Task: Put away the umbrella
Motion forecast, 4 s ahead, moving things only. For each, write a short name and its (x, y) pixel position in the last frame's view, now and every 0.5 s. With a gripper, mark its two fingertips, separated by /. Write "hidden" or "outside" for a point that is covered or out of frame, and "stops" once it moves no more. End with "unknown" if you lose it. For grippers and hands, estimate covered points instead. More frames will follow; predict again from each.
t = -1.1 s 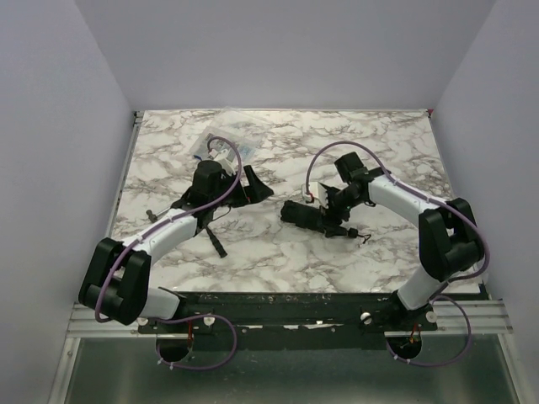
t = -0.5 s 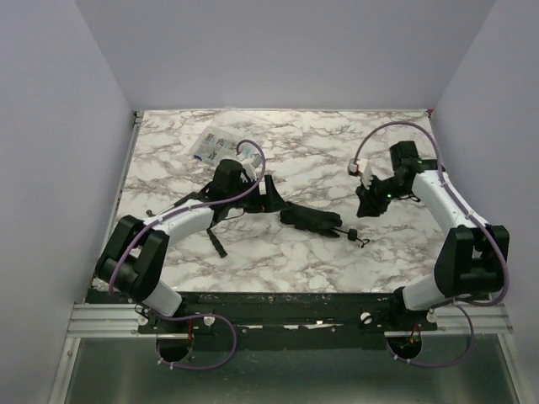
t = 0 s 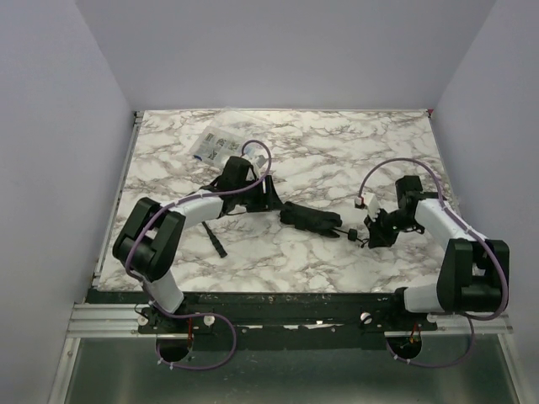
folded black umbrella: (313, 220) (312, 217) (315, 213) (313, 213) (313, 213) (314, 211) (315, 204) (316, 196) (317, 189)
robot's left gripper: (273, 209)/(284, 207) (278, 207)/(289, 206) (283, 206)/(295, 204) (264, 194)/(286, 192) (227, 189)/(250, 187) (218, 211)/(240, 208) (216, 212)/(238, 207) (220, 209)/(239, 204) (190, 186)/(213, 180)
robot's right gripper: (369, 245)/(369, 245) (345, 238)/(345, 238) (336, 229)/(336, 229) (349, 235)/(356, 220) (305, 207)/(318, 190) (302, 214)/(317, 204) (312, 186)/(324, 189) (321, 177)/(344, 182) (358, 164)/(384, 164)

